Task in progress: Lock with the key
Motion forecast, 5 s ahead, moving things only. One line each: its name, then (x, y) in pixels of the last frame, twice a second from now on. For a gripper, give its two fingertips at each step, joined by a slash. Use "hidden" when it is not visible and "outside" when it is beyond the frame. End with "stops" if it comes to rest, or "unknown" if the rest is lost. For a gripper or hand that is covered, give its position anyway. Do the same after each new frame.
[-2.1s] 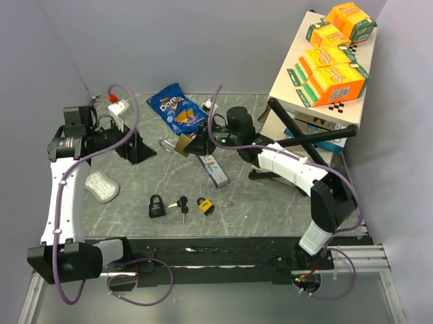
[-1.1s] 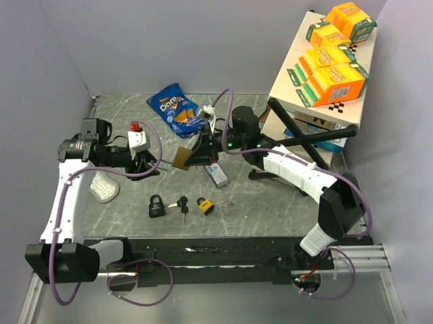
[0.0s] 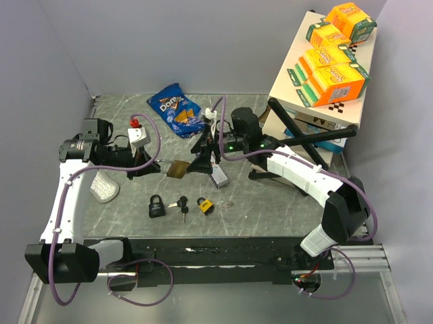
large brass padlock: (173, 168) (174, 164) (176, 150) (178, 148) (178, 148) (178, 152) (178, 158) stops
robot's left gripper: (160, 168)/(160, 169) (161, 166)/(162, 167) (163, 153)/(163, 153) (165, 151)/(166, 151) (166, 150)/(166, 151) (164, 150)/(165, 156) (163, 163)/(164, 169) (167, 167)/(167, 169) (167, 167)/(168, 171) (167, 171)/(168, 172) (171, 170)/(171, 171)
robot's right gripper: (187, 168)/(191, 151) (188, 171)/(188, 152) (188, 171)/(185, 151) (185, 159)/(183, 150) (183, 155)/(182, 150) (183, 159)/(182, 155) (184, 163)/(183, 160) (182, 167)/(182, 164) stops

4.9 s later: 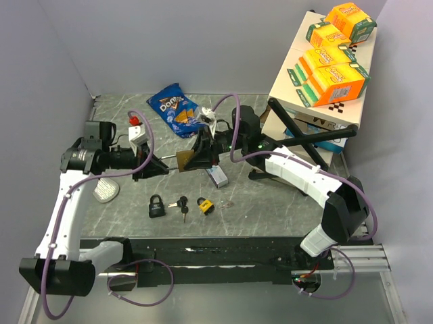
large brass padlock: (179, 161) (180, 161) (181, 160) (183, 158) (183, 165) (179, 174) (179, 174) (174, 172) (168, 169) (146, 155) (140, 156)
small silver key: hidden hidden hidden hidden hidden (197, 172) (197, 172) (200, 168) (203, 162) (182, 176) (177, 177)
robot's left gripper: (170, 170)/(170, 170) (174, 171)/(174, 172) (177, 170)/(177, 171) (182, 168)/(182, 168) (176, 178)/(176, 179) (172, 182)/(172, 183) (172, 182)/(172, 183) (171, 182)/(171, 183) (161, 180)/(161, 180) (142, 166)/(143, 167) (137, 169)/(138, 169)
robot's right gripper: (182, 167)/(181, 164) (183, 166)/(182, 162) (183, 166)/(182, 162) (183, 163)/(182, 159) (188, 179)/(185, 167) (202, 176)/(200, 167) (200, 176)/(198, 170) (201, 171)/(201, 171) (210, 162)/(210, 162) (185, 175)/(185, 175) (181, 177)/(181, 177)

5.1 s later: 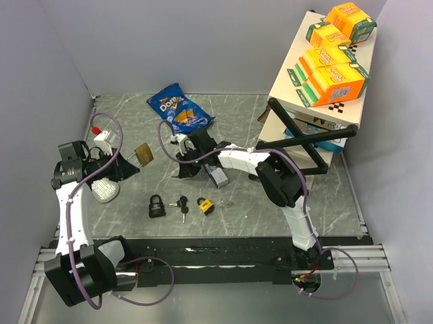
large brass padlock: (140, 157) (141, 165) (147, 177) (156, 181) (162, 179) (170, 151) (160, 148) (160, 149) (159, 153) (157, 160) (153, 175)
robot's left gripper: (137, 169)/(138, 169) (138, 176)/(139, 176) (139, 185)/(139, 186) (148, 188)/(149, 189) (149, 176)/(152, 187) (130, 147)/(143, 140) (147, 150)/(158, 137) (155, 153)/(165, 139) (157, 154)/(167, 142) (157, 155)/(166, 145) (147, 178)/(161, 171)
robot's right gripper: (181, 176)/(181, 176) (174, 178)/(181, 170) (170, 177)/(172, 161) (164, 189)/(161, 174) (166, 183)/(166, 181) (176, 152)/(177, 151) (165, 149)/(167, 148) (164, 150)/(166, 149) (162, 152)/(164, 151) (159, 153)/(166, 149) (178, 170)/(188, 154)

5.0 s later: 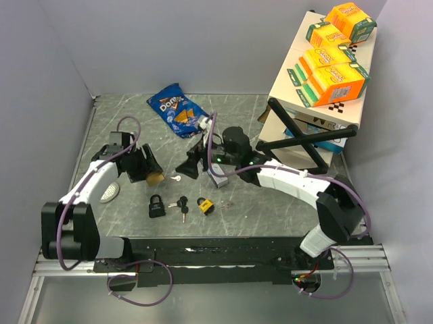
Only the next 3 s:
robot's left gripper: (147, 177)/(161, 170) (149, 173)/(164, 169) (151, 177)/(166, 175) (149, 177)/(166, 175) (146, 166)/(167, 164) (129, 130)/(149, 127) (131, 156)/(151, 156)
robot's right gripper: (176, 168)/(187, 153) (188, 179)/(197, 160) (192, 179)/(200, 160) (194, 177)/(203, 158) (193, 175)/(202, 156) (195, 172)/(204, 153) (198, 175)/(206, 156)

